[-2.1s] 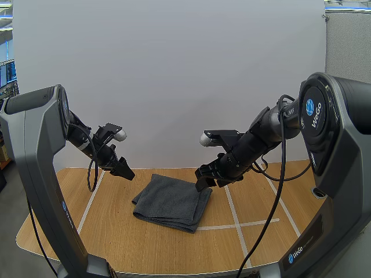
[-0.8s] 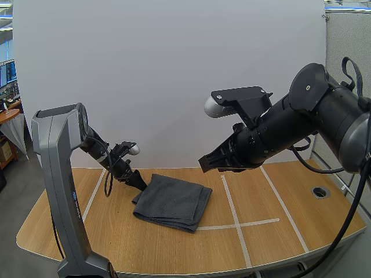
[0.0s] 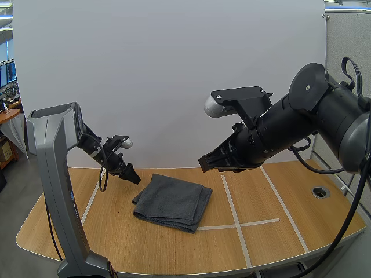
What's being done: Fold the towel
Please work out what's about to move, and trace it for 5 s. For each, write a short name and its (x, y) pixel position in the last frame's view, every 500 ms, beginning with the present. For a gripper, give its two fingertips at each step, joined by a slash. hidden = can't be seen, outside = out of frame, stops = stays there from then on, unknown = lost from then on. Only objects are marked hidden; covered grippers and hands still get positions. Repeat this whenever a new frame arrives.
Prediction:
dark gray towel: (172, 203) (172, 203) (172, 203) (174, 202) (175, 201) (150, 197) (107, 192) (73, 186) (74, 183) stops
robot's left gripper: (131, 176)/(141, 180) (139, 175)/(148, 180) (144, 186)/(153, 191) (149, 188)/(158, 192) (158, 189)/(161, 191) (128, 183)/(129, 184) (80, 190)/(81, 190) (50, 175)/(52, 176) (49, 174)/(50, 175) (53, 169)/(58, 171) (54, 172)/(55, 173)
robot's right gripper: (218, 167)/(218, 167) (218, 177)/(218, 177) (218, 177)/(218, 177) (218, 177)/(218, 177) (218, 177)/(218, 177) (218, 177)/(218, 177) (216, 176)/(216, 176) (213, 175)/(213, 175) stops

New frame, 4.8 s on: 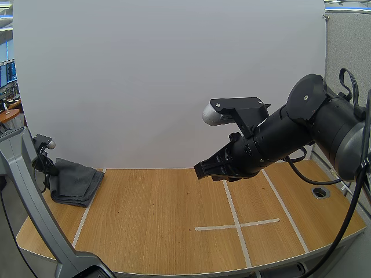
robot's left gripper: (53, 171)/(56, 173) (53, 173)/(54, 174) (51, 170)/(52, 171) (52, 173)/(53, 173) (51, 170)/(56, 172) (26, 157)/(40, 160) (2, 125)/(16, 128) (17, 100)/(33, 102) (52, 69)/(72, 71) (71, 50)/(73, 50) (74, 53)/(74, 53)
robot's right gripper: (213, 175)/(213, 175) (213, 175)/(213, 175) (210, 174)/(210, 174) (209, 173)/(209, 173) (209, 173)/(209, 173) (209, 173)/(209, 173) (209, 173)/(209, 173) (209, 173)/(209, 173) (223, 148)/(223, 148) (248, 111)/(248, 111) (277, 86)/(277, 86)

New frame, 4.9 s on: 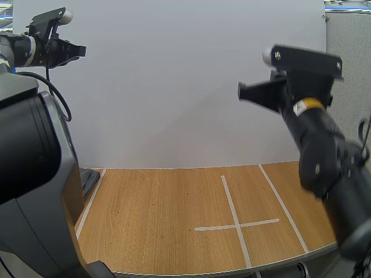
robot's left gripper: (74, 53)/(74, 53) (74, 51)/(74, 51) (73, 52)/(73, 52) (74, 51)/(74, 51) (77, 47)/(77, 47) (116, 70)/(116, 70) (105, 72)/(105, 72) (79, 90)/(79, 90) (84, 120)/(84, 120) (83, 152)/(83, 152) (100, 186)/(100, 186)
robot's right gripper: (275, 81)/(275, 81) (257, 129)/(257, 129) (237, 185)/(237, 185) (234, 209)/(234, 209) (233, 213)/(233, 213) stops

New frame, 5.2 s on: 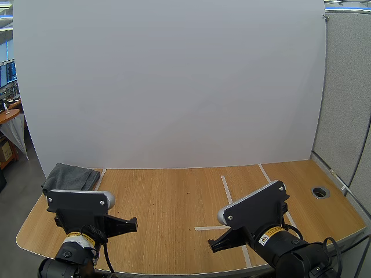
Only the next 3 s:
robot's right gripper: (233, 213)/(233, 213) (233, 213)/(233, 213) (251, 206)/(251, 206) (250, 206)/(250, 206) (249, 212)/(249, 212) stops

